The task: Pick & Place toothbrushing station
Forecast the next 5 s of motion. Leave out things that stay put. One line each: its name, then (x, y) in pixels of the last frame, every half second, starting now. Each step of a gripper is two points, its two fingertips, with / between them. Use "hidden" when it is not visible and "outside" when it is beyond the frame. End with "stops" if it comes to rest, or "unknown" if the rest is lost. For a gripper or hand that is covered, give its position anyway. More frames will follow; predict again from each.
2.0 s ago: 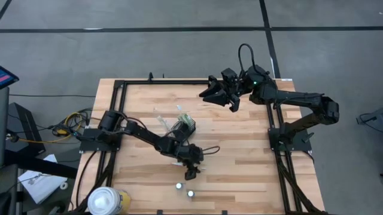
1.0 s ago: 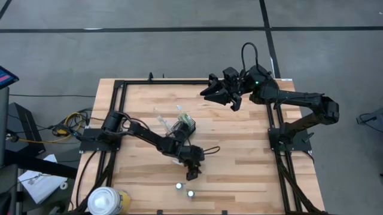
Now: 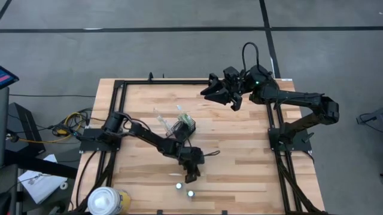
orange and white toothbrush: (186, 174) (195, 159) (202, 129) (194, 128) (187, 127) (179, 127) (178, 129) (176, 128) (171, 131) (166, 143) (162, 155)
robot's left gripper: (198, 174)/(198, 175) (209, 155)/(209, 155) (211, 124)/(211, 124) (193, 99)/(193, 100) (178, 111)/(178, 111) (181, 116)/(181, 116) (183, 119)/(183, 119) (181, 119)/(181, 120) (181, 114)/(185, 121) (166, 101)/(169, 109) (165, 116)/(168, 120)
robot's right gripper: (204, 97)/(201, 94) (208, 93)/(204, 89) (210, 90)/(205, 86) (210, 92)/(205, 89) (209, 94)/(204, 91) (204, 102)/(200, 99) (205, 107)/(201, 103) (205, 107)/(201, 104) (205, 108)/(201, 104) (205, 106)/(201, 103) (206, 100)/(202, 97)

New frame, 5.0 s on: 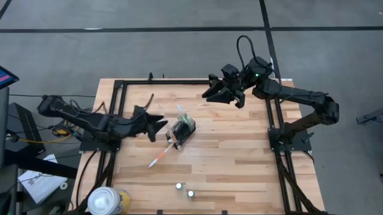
orange and white toothbrush: (162, 155) (162, 155) (162, 155) (162, 155) (162, 155) (159, 158) (151, 160) (144, 158) (137, 154) (134, 152) (135, 151)
robot's left gripper: (165, 116)/(168, 120) (143, 121)/(146, 125) (155, 149)/(159, 154) (160, 148)/(165, 152) (163, 147)/(168, 152) (164, 151)/(166, 153) (161, 159)/(162, 159) (152, 160)/(156, 164) (149, 157)/(152, 160) (138, 149)/(141, 155) (142, 146)/(144, 153)

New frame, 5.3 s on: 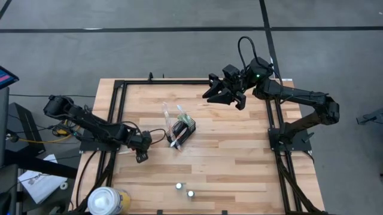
orange and white toothbrush: (135, 151) (145, 144) (157, 119) (163, 110) (177, 121) (175, 125) (174, 128) (175, 130) stops
robot's left gripper: (144, 148)/(145, 153) (154, 140)/(154, 140) (154, 104)/(154, 104) (161, 101)/(161, 101) (176, 112)/(176, 112) (175, 117)/(175, 117) (176, 120)/(176, 120) (178, 124)/(178, 124) (180, 128)/(181, 129) (176, 123)/(179, 128) (179, 133)/(181, 138)
robot's right gripper: (207, 101)/(203, 97) (207, 99)/(203, 96) (207, 100)/(203, 97) (207, 100)/(203, 97) (207, 100)/(203, 97) (209, 105)/(204, 102) (209, 105)/(205, 103) (209, 106)/(205, 103) (208, 108)/(203, 105) stops

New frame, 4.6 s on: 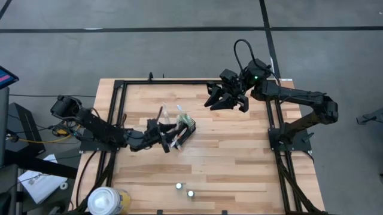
robot's left gripper: (177, 125)/(180, 130) (179, 133)/(181, 138) (166, 113)/(167, 117) (163, 122)/(164, 126) (166, 147)/(167, 151) (170, 167)/(171, 171) (173, 174)/(176, 179) (178, 179)/(181, 185) (176, 180)/(179, 187) (175, 183)/(179, 190) (183, 188)/(187, 196)
robot's right gripper: (210, 109)/(205, 106) (210, 109)/(205, 106) (207, 105)/(203, 103) (203, 140)/(201, 136) (203, 175)/(202, 172) (195, 176)/(194, 173) (193, 169)/(192, 165) stops

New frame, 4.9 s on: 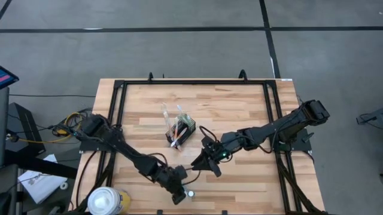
teal bottle with white cap: (182, 188) (183, 191) (183, 191) (183, 191) (183, 191) (183, 191) (183, 191) hidden (185, 191) (187, 187) (189, 182)
teal bottle with white cap: (191, 194) (191, 194) (191, 194) (191, 194) (191, 194) (191, 194) (191, 194) (192, 193) (194, 191) (197, 182) (197, 182)
robot's left gripper: (182, 188)/(185, 196) (177, 188)/(180, 193) (182, 178)/(181, 187) (176, 178)/(170, 184) (180, 195)/(173, 200) (181, 198)/(174, 202) (188, 197)/(181, 201) (187, 199)/(181, 202) (187, 197)/(183, 199) (193, 194)/(191, 198) (197, 186)/(195, 190)
robot's right gripper: (192, 169)/(192, 166) (193, 171)/(192, 167) (191, 169)/(191, 165) (189, 163)/(189, 159) (185, 149)/(186, 146) (184, 144)/(185, 141) (184, 142)/(185, 140) (183, 139)/(184, 136) (183, 137)/(183, 135) (182, 137)/(183, 135) (182, 128)/(181, 126)

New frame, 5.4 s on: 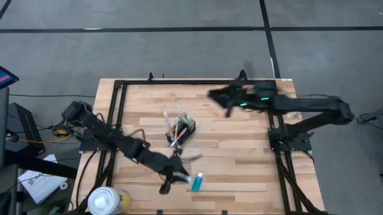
teal bottle with white cap: (183, 176) (183, 157) (183, 138) (185, 127) (186, 128) (184, 129) (183, 129) (184, 128) (186, 128) (184, 130) (182, 132)
robot's left gripper: (190, 179)/(189, 183) (181, 95)/(182, 98) (179, 104)/(180, 106) (187, 122)/(188, 125) (189, 120)/(191, 122) (188, 121)/(190, 123) (188, 126)/(190, 129) (186, 120)/(188, 122) (188, 124)/(190, 126) (190, 124)/(196, 131) (191, 130)/(194, 137)
robot's right gripper: (202, 99)/(203, 96) (247, 91)/(248, 88) (239, 98)/(241, 95) (238, 99)/(239, 95) (233, 106)/(234, 102) (235, 108)/(236, 104) (235, 108)/(236, 104) (235, 115)/(236, 110) (237, 123)/(237, 117) (237, 122)/(238, 116) (241, 117)/(241, 112)

